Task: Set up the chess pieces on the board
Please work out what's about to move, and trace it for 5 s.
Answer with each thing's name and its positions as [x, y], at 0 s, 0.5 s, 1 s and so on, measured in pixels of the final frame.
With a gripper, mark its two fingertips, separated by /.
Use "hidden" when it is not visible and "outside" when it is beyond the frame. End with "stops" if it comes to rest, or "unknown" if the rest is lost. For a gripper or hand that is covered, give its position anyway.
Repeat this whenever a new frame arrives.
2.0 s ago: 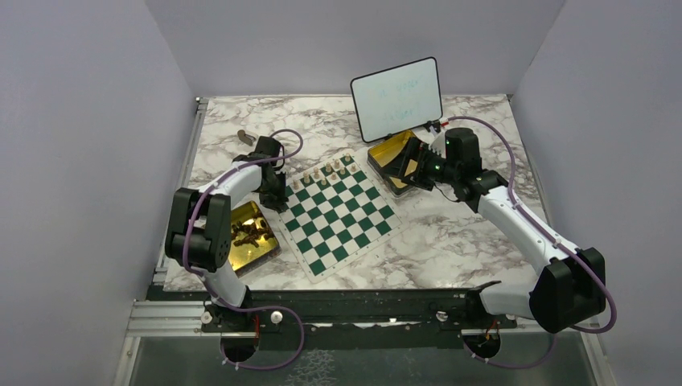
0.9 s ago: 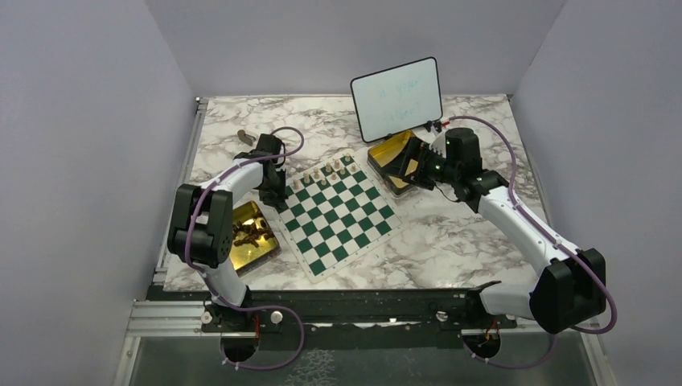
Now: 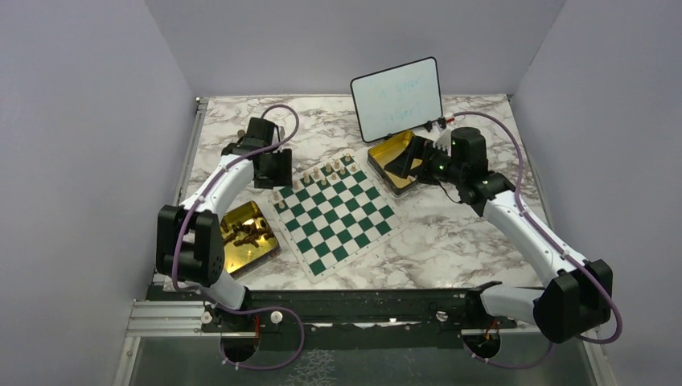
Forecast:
robot's left gripper: [273, 187]/[292, 186] [275, 175]/[303, 175] [273, 187]/[301, 187] stops
robot's right gripper: [387, 166]/[408, 171] [391, 160]/[413, 153] [403, 152]/[408, 144] [410, 159]/[412, 148] [414, 161]/[414, 149] [417, 157]/[416, 149] [413, 152]/[413, 152] [409, 148]/[410, 141] [412, 152]/[411, 145] [413, 153]/[412, 146] [413, 155]/[412, 151]

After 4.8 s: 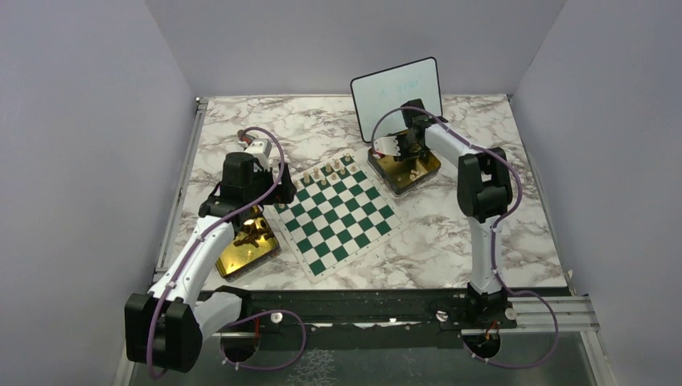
robot's right gripper: [413, 156]/[412, 150] [412, 153]/[412, 152] [409, 150]/[409, 148] [392, 138]/[393, 136] [358, 151]/[358, 150] [318, 180]/[319, 179] [311, 182]/[312, 181] [308, 183]/[309, 182] stops

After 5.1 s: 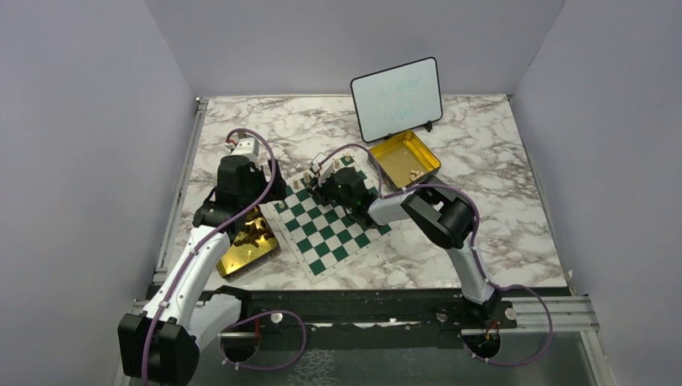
gold tin tray with light pieces: [404, 161] [404, 161] [404, 161] [404, 161] [404, 161] [404, 161] [404, 161] [410, 162] [420, 164] [423, 168] [425, 167]
cream chess piece: [415, 174] [415, 174] [415, 174] [415, 174] hidden hidden [415, 174] [418, 176] [425, 179] [428, 184] [436, 181]
robot's right gripper: [308, 187]/[309, 185] [308, 187]/[311, 184] [308, 189]/[313, 184] [313, 179]/[320, 171] [344, 161]/[355, 152] [411, 147]/[423, 140] [424, 152]/[434, 147] [430, 153]/[432, 153] [447, 165]/[449, 165] [450, 176]/[450, 176] [445, 153]/[446, 153]

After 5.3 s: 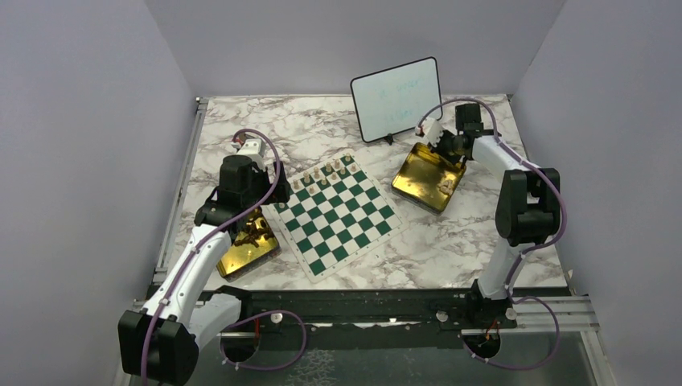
gold tin tray with light pieces: [428, 177] [430, 181] [428, 180] [425, 174] [426, 174] [426, 174] [422, 173] [413, 170] [407, 168] stops
cream chess piece: [443, 188] [445, 183] [442, 180] [439, 173] [439, 173] [439, 173] [439, 173] hidden hidden hidden hidden
robot's right gripper: [441, 157]/[441, 157] [428, 158]/[428, 157] [421, 159]/[420, 150] [419, 139]/[423, 129] [416, 131]/[427, 128] [386, 158]/[399, 156] [381, 167]/[387, 165] [375, 166]/[379, 162] [369, 167]/[373, 163] [366, 158]/[373, 152] [385, 145]/[391, 141]

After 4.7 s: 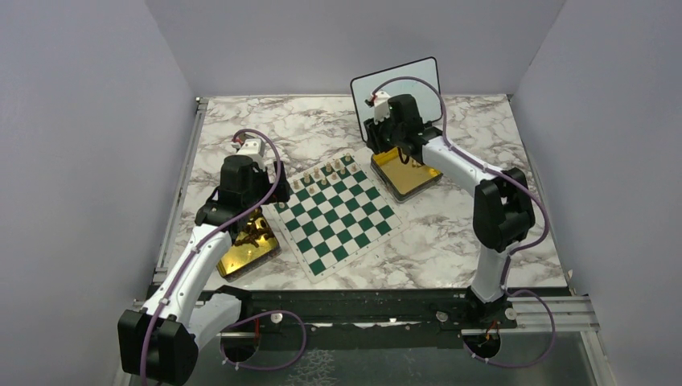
robot's right gripper: [367, 145]/[375, 140] [401, 149]/[406, 146] [416, 164]/[420, 158] [419, 165]/[422, 157] [424, 170]/[426, 161] [423, 170]/[424, 165] [416, 166]/[416, 166] [417, 167]/[418, 159] [419, 163]/[420, 155] [421, 162]/[422, 155] [415, 159]/[416, 157]

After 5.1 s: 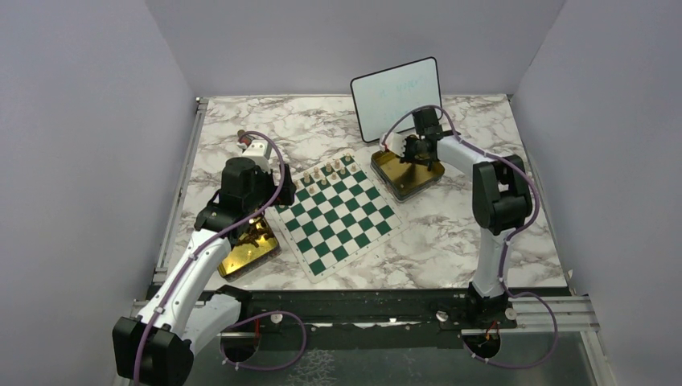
robot's left gripper: [265, 184]/[295, 186] [265, 184]/[295, 186] [269, 185]/[299, 188] [280, 188]/[309, 194] stops
robot's right gripper: [413, 159]/[413, 159] [412, 163]/[413, 159] [408, 149]/[410, 143] [411, 147]/[412, 141] [419, 162]/[419, 152] [421, 162]/[419, 152] [415, 158]/[413, 148] [419, 162]/[416, 153] stops

